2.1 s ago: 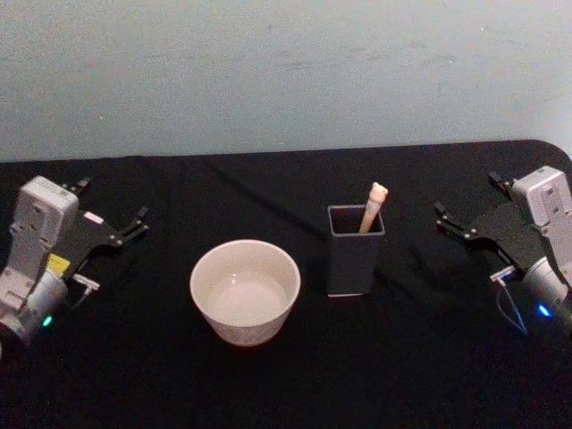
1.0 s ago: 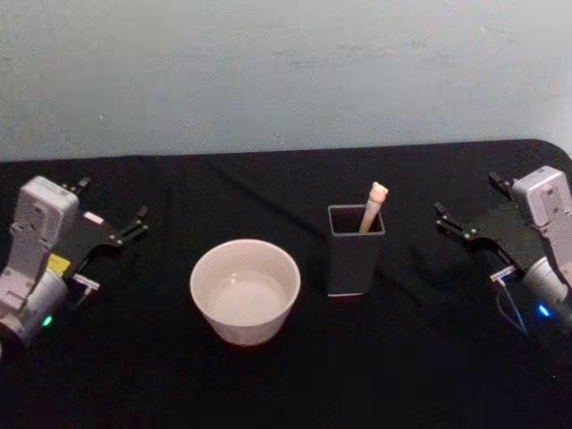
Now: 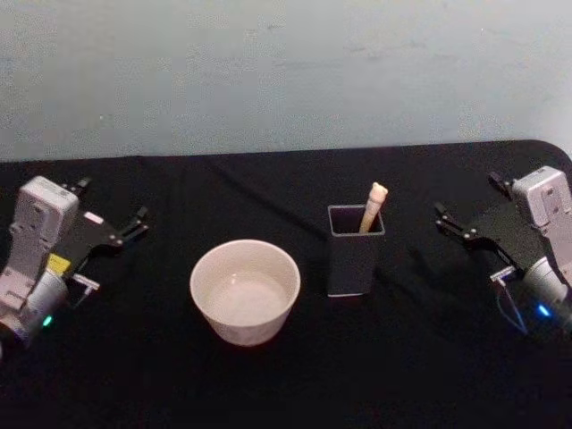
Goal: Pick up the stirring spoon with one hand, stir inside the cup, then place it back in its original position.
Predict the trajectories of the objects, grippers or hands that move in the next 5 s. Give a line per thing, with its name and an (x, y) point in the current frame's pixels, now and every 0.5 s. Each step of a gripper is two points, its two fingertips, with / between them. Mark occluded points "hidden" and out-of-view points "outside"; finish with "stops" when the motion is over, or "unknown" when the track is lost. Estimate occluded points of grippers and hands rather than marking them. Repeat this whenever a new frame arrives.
metal spoon with cream handle: (363, 231) (363, 231) (363, 231) (363, 231) (363, 231) (363, 231) (363, 231) (363, 231) (366, 231) (366, 197) (367, 163)
robot's right gripper: (442, 207)/(493, 179) (439, 209)/(490, 180) (419, 219)/(467, 190) (384, 224)/(426, 198) (358, 204)/(400, 181) (350, 205)/(390, 182) (349, 205)/(390, 182) (356, 200)/(382, 185) (365, 196)/(374, 191) (360, 180)/(369, 174) (364, 125)/(374, 118)

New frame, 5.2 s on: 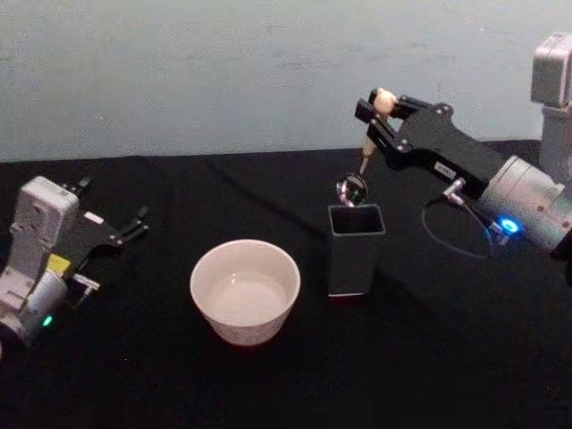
metal spoon with cream handle: (367, 149) (315, 181) (263, 213) (250, 237) (244, 251) (256, 252) (260, 267) (248, 272) (245, 257) (264, 251) (266, 248)
robot's right gripper: (364, 105)/(374, 98) (312, 108)/(321, 100) (252, 176)/(259, 166) (236, 210)/(243, 199) (228, 225)/(234, 214) (242, 220)/(249, 210) (256, 239)/(263, 228) (227, 251)/(233, 240) (232, 219)/(240, 209) (251, 215)/(259, 205) (259, 243)/(266, 232)

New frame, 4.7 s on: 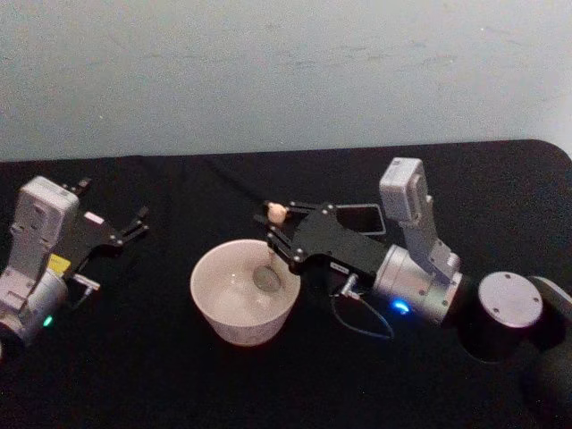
metal spoon with cream handle: (272, 248) (262, 247) (252, 246) (252, 243) (270, 243) (267, 279) (242, 275) (256, 248) (270, 248) (256, 253) (242, 258)
robot's right gripper: (260, 220)/(268, 210) (247, 255)/(254, 244) (222, 236)/(229, 225) (239, 213)/(247, 203) (258, 214)/(265, 203) (253, 253)/(260, 241) (228, 247)/(235, 236) (244, 217)/(252, 207) (258, 218)/(266, 208) (260, 251)/(267, 240) (225, 244)/(232, 233)

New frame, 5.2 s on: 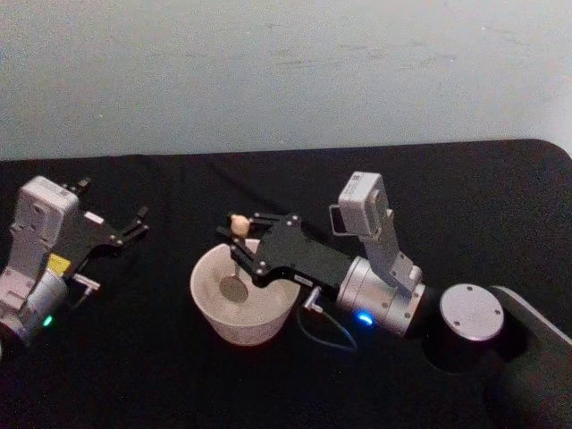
metal spoon with cream handle: (237, 260) (245, 254) (252, 249) (254, 245) (258, 232) (282, 203) (322, 174) (356, 164) (361, 187) (355, 210) (354, 223)
robot's right gripper: (223, 230)/(231, 220) (244, 217)/(252, 208) (244, 217)/(252, 208) (241, 218)/(249, 208) (243, 203)/(251, 192) (266, 163)/(275, 153) (310, 126)/(320, 116) (353, 124)/(364, 115) (357, 149)/(367, 141) (345, 177)/(355, 169) (348, 189)/(358, 183)

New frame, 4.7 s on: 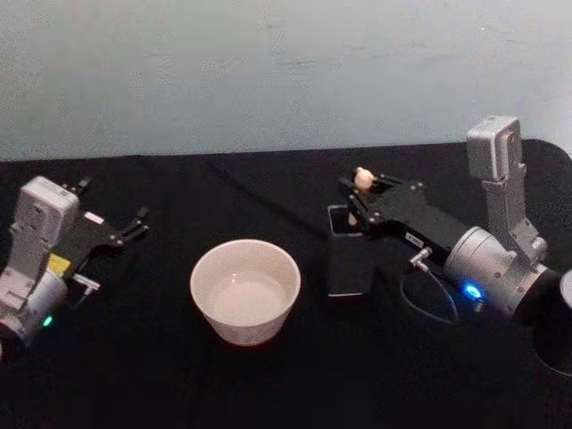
metal spoon with cream handle: (352, 218) (355, 226) (356, 230) (358, 233) (360, 234) (363, 232) stops
robot's right gripper: (346, 184)/(356, 177) (349, 192)/(359, 186) (351, 201)/(361, 196) (352, 205)/(362, 200) (346, 207)/(366, 196) (336, 212)/(376, 190) (340, 190)/(386, 165) (403, 154)/(455, 135) (399, 214)/(448, 194) (397, 220)/(446, 200) (397, 219)/(446, 199)

